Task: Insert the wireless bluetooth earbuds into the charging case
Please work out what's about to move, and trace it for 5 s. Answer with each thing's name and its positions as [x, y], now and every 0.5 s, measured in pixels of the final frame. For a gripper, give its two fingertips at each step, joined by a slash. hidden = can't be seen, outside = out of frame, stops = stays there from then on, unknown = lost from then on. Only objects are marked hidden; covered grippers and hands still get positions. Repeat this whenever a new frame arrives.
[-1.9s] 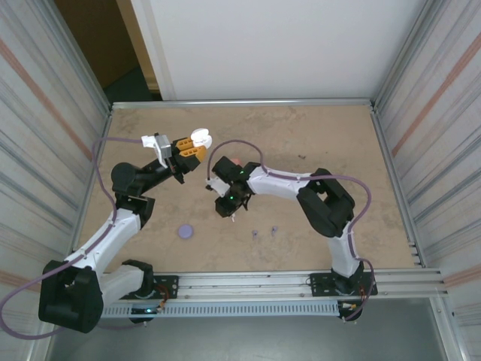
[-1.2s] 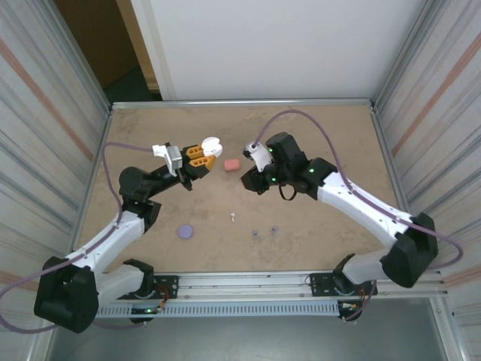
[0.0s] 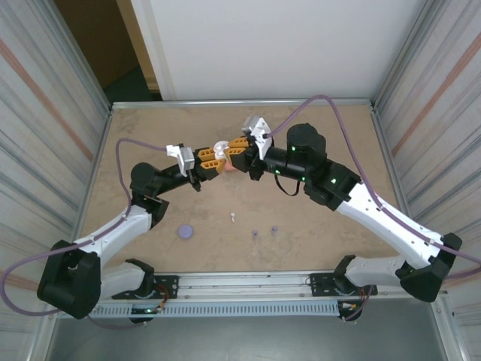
white charging case: [222, 150] [222, 151] [222, 151] [222, 151] [222, 151] [222, 151] [218, 150] [210, 150] [205, 150] stops
white earbud: [226, 153] [219, 152] [219, 152] [219, 152] [219, 152] [219, 152] [215, 152] [207, 153] [202, 153] stops
robot's left gripper: [223, 156]/[225, 161] [223, 156]/[225, 161] [223, 156]/[225, 161] [223, 156]/[225, 161] [223, 156]/[225, 162] [223, 156]/[225, 161] [220, 153]/[222, 159] [208, 154]/[211, 159] stops
robot's right gripper: [226, 151]/[229, 146] [218, 147]/[221, 143] [220, 145]/[222, 142] [219, 147]/[222, 143] [219, 152]/[222, 148] [217, 156]/[224, 145] [231, 154]/[243, 140] [253, 171]/[266, 164] [241, 196]/[254, 192] [231, 208]/[241, 205] [228, 214]/[238, 211]

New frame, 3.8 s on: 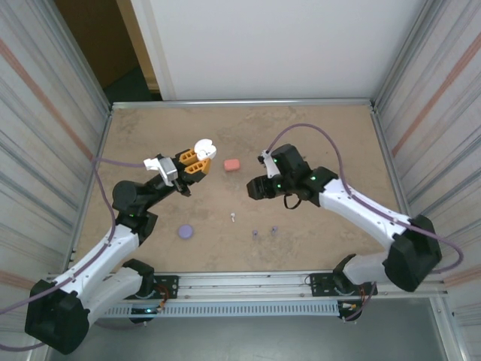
white charging case: [205, 150] [205, 150] [204, 150] [204, 150] [204, 150] [204, 150] [204, 150] [205, 150] [209, 150] [214, 150] [217, 150]
white earbud: [202, 153] [202, 153] [201, 153] [201, 153] [201, 153] [201, 153] [201, 153] [202, 153] [206, 153] [211, 152] [214, 152]
white earbud: [233, 217] [233, 217] [233, 217] [233, 217] [233, 217] [233, 217] [232, 217] [239, 201] [237, 180] [233, 159] [226, 151]
robot's left gripper: [206, 154]/[209, 160] [205, 154]/[208, 159] [204, 155]/[208, 160] [204, 155]/[207, 160] [204, 155]/[208, 160] [205, 155]/[208, 160] [205, 155]/[208, 160] [205, 155]/[208, 160] [210, 155]/[213, 160] [216, 155]/[219, 159] [217, 154]/[220, 158]
robot's right gripper: [249, 189]/[261, 185] [232, 204]/[244, 201] [228, 211]/[238, 208] [228, 216]/[237, 213] [228, 216]/[236, 214] [229, 216]/[235, 214] [230, 215]/[234, 214] [235, 199]/[239, 198] [249, 168]/[253, 166] [241, 150]/[244, 148] [226, 140]/[230, 138]

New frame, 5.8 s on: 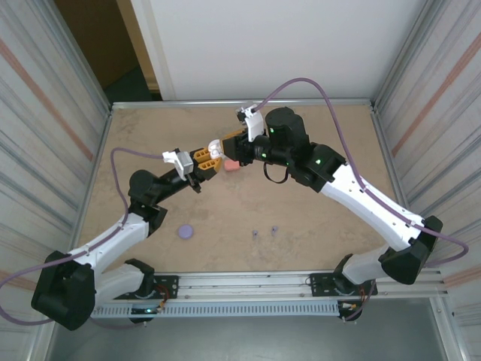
white charging case: [217, 150] [217, 150] [217, 150] [217, 150] [219, 150] [222, 151] [224, 151] [226, 151] [228, 150] stops
robot's left gripper: [218, 154]/[221, 159] [218, 154]/[221, 159] [218, 154]/[221, 159] [218, 154]/[221, 159] [220, 154]/[222, 159] [223, 156]/[225, 161] [225, 158]/[227, 163] [227, 155]/[229, 161] stops
robot's right gripper: [222, 142]/[226, 139] [221, 142]/[225, 140] [220, 147]/[225, 144] [221, 146]/[231, 139] [243, 148]/[257, 143] [235, 154]/[243, 145] [224, 154]/[230, 145] [224, 153]/[228, 145] [224, 154]/[229, 145] [226, 155]/[230, 143] [234, 154]/[243, 142]

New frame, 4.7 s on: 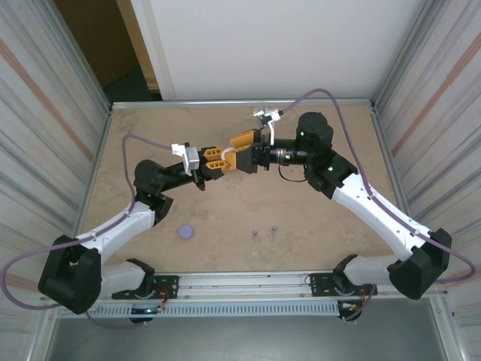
white charging case: [229, 154] [232, 149] [242, 141] [259, 151] [259, 159] stops
robot's left gripper: [229, 156]/[231, 161] [231, 151]/[232, 156] [239, 142]/[241, 145] [257, 153]/[260, 155] [259, 158]/[262, 159] [257, 164]/[260, 165] [257, 162]/[261, 164] [255, 163]/[261, 165] [251, 163]/[259, 166] [245, 146]/[254, 149] [212, 141]/[223, 142]
robot's right gripper: [226, 155]/[231, 143] [248, 149]/[262, 140] [289, 156]/[311, 160] [299, 159]/[319, 168] [300, 160]/[320, 169] [299, 161]/[320, 170] [299, 162]/[319, 171] [298, 161]/[319, 170] [299, 162]/[320, 170] [291, 161]/[312, 165] [245, 198]/[263, 179]

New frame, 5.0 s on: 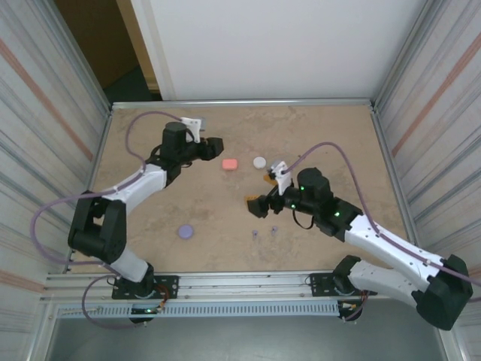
purple charging case: [186, 232] [186, 232] [186, 232] [186, 232] [186, 232] [186, 232] [187, 229] [196, 213] [222, 186] [251, 162] [261, 153]
robot's left gripper: [212, 142]/[224, 143] [181, 136]/[200, 136] [169, 139]/[188, 138] [167, 139]/[187, 137] [169, 140]/[188, 138] [169, 139]/[188, 138] [169, 140]/[189, 138] [172, 140]/[191, 139] [185, 134]/[201, 136] [206, 130]/[214, 137] [238, 135]/[239, 145]
robot's right gripper: [246, 197]/[263, 178] [220, 228]/[227, 200] [200, 239]/[203, 212] [188, 240]/[190, 213] [183, 240]/[185, 218] [185, 241]/[186, 223] [186, 238]/[188, 224] [193, 223]/[196, 210] [222, 192]/[226, 179] [253, 170]/[259, 156] [261, 160]/[267, 146]

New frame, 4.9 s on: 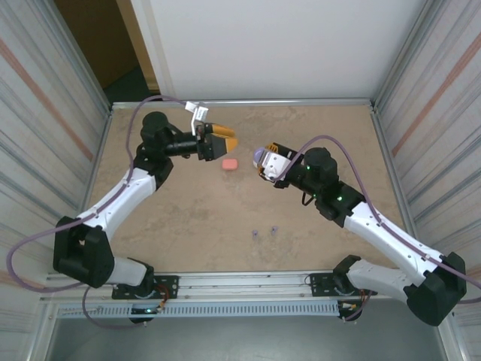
purple charging case: [261, 156] [262, 143] [257, 138] [256, 138] [256, 137] [253, 136] [242, 148] [239, 151] [240, 153] [239, 152] [235, 149]
robot's left gripper: [234, 134]/[236, 143] [246, 139]/[246, 149] [253, 143]/[253, 149] [256, 144]/[256, 147] [256, 143]/[256, 145] [252, 141]/[252, 144] [242, 151]/[243, 155] [240, 153]/[241, 159] stops
robot's right gripper: [260, 163]/[267, 148] [261, 151]/[268, 137] [256, 147]/[263, 132] [254, 148]/[261, 133] [254, 146]/[262, 131] [251, 154]/[268, 123] [256, 168]/[275, 141] [261, 169]/[277, 145] [251, 158]/[266, 137] [246, 154]/[261, 133] [249, 147]/[264, 127]

